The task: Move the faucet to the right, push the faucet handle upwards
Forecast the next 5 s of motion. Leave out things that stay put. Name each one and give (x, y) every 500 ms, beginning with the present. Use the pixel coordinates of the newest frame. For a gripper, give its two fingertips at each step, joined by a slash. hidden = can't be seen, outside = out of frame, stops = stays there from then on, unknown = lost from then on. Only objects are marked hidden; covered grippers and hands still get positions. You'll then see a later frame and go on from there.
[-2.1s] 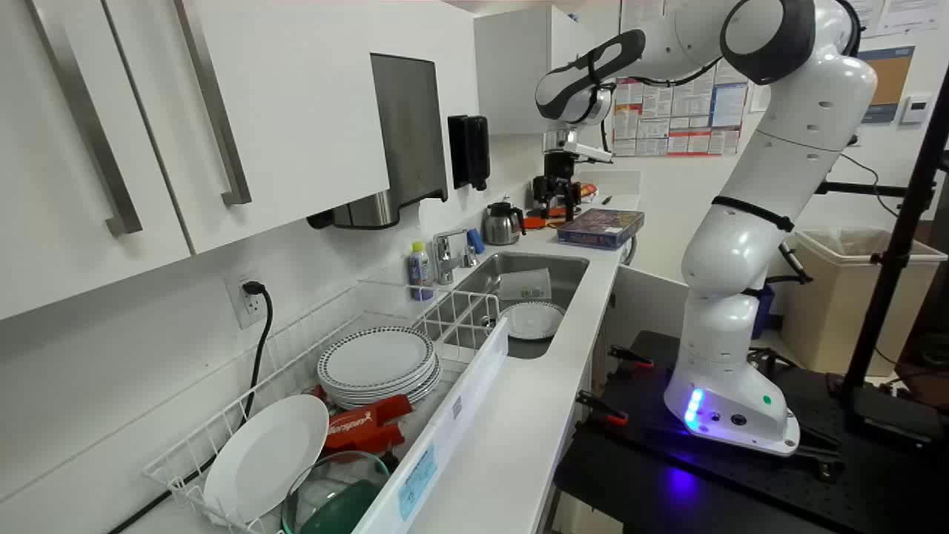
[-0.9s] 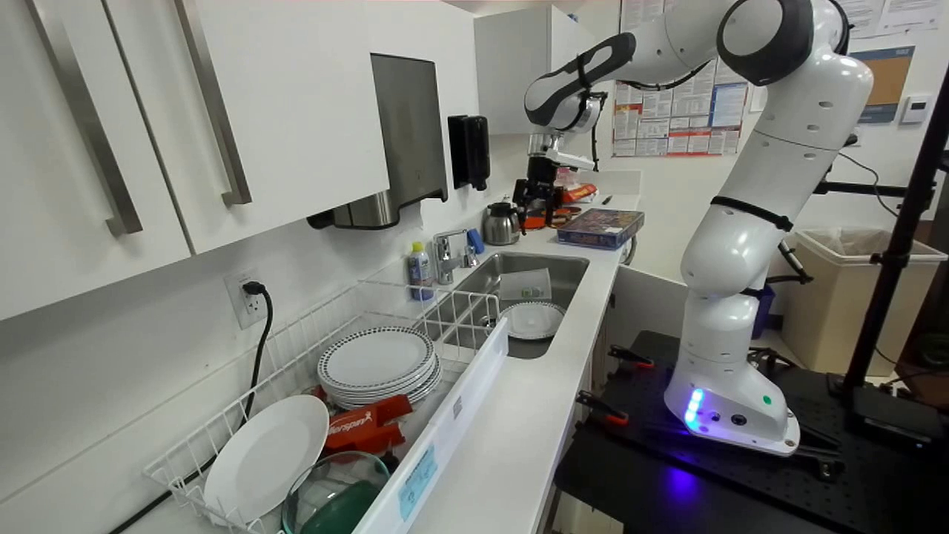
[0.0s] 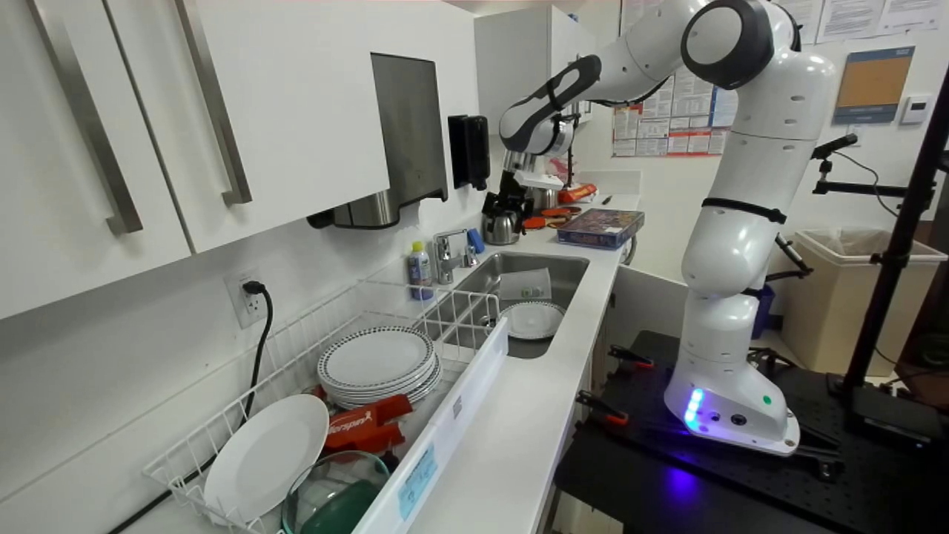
gripper: (515, 233)/(490, 232) (506, 239)/(482, 241) (482, 247)/(468, 248) (462, 250)/(462, 250) (458, 257)/(458, 257) (464, 260)/(464, 260) (476, 258)/(476, 258) (492, 251)/(492, 251) (502, 244)/(501, 244) stops

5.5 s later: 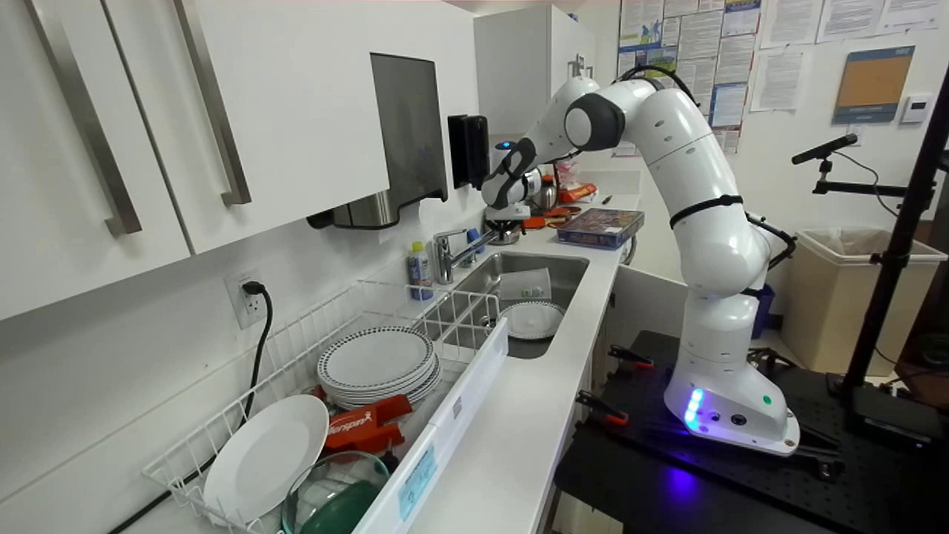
gripper: (501, 237)/(501, 237) (511, 227)/(511, 227) (507, 223)/(505, 222) (515, 224)/(500, 215) (512, 228)/(492, 213) (512, 229)/(492, 214) (497, 234)/(480, 218) (486, 235)/(471, 216) (477, 236)/(462, 217) (469, 239)/(455, 221) (460, 235)/(454, 228)

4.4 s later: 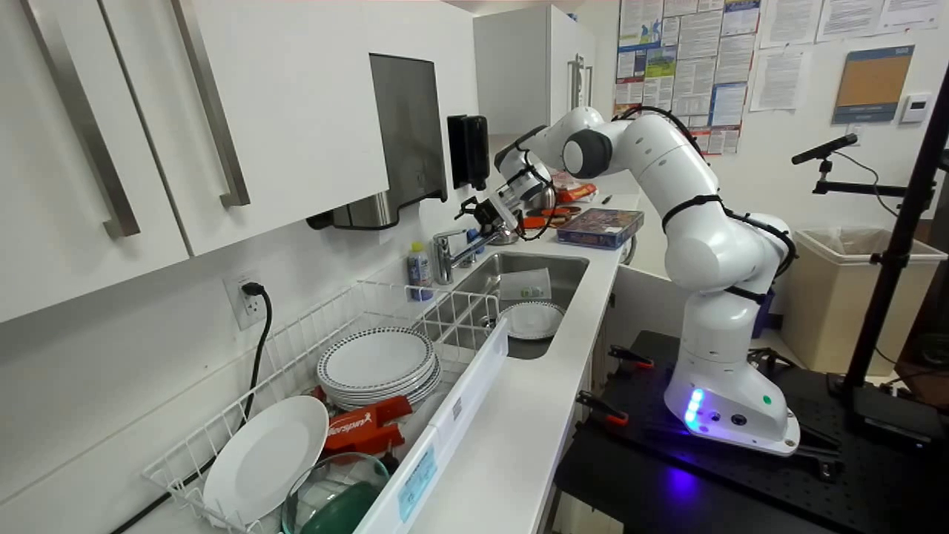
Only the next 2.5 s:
gripper: (471, 239)/(456, 220) (461, 236)/(454, 227) (453, 229)/(452, 227) (452, 227)/(450, 226) (467, 216)/(458, 210) (497, 200)/(476, 192)

